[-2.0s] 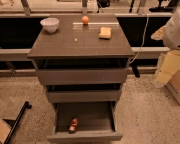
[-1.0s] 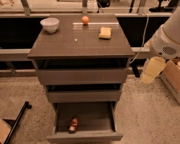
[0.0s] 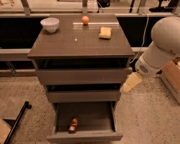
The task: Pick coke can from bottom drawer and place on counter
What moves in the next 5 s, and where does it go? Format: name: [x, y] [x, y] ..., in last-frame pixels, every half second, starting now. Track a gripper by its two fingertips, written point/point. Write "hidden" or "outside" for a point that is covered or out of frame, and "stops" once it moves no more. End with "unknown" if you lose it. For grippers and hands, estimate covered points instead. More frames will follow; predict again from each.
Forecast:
robot gripper: [122, 92]/[141, 69] [121, 92]/[141, 69] [113, 94]/[135, 75] [102, 97]/[127, 85] [91, 102]/[117, 95] [83, 106]/[110, 102] [81, 106]/[109, 105] [76, 105]/[102, 109] [70, 106]/[93, 112] [69, 109]/[93, 115] [69, 112]/[92, 117]

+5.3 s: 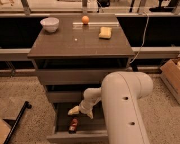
red coke can: [73, 125] [73, 125] [73, 125] [73, 125] [72, 125] [70, 125] [71, 125] [75, 123] [82, 120] [90, 118] [98, 115]
robot gripper: [69, 114]/[92, 118] [67, 116]/[89, 122] [65, 117]/[85, 125] [63, 119]/[82, 128] [63, 121]/[78, 128] [64, 125]/[73, 129] [66, 125]/[74, 129] [70, 123]/[78, 127] [77, 121]/[86, 124] [85, 119]/[95, 122] [94, 117]/[105, 120]

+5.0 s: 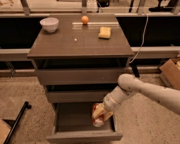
red coke can: [98, 115] [115, 92] [129, 67] [135, 48] [126, 42] [118, 36] [105, 33] [101, 33] [100, 33] [100, 32] [98, 33]
robot gripper: [94, 117]/[105, 120] [109, 94]/[123, 96] [122, 70]/[138, 73] [128, 52]/[144, 54] [119, 46]/[135, 48] [111, 40]/[126, 42] [99, 38]/[113, 39] [95, 39]/[108, 40] [94, 38]/[105, 39] [95, 37]/[104, 36] [92, 36]/[102, 34]

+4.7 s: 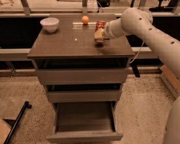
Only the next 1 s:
red coke can: [100, 32] [97, 34] [93, 35]
robot gripper: [95, 37]/[103, 35] [90, 36]/[101, 33] [85, 35]/[100, 32]

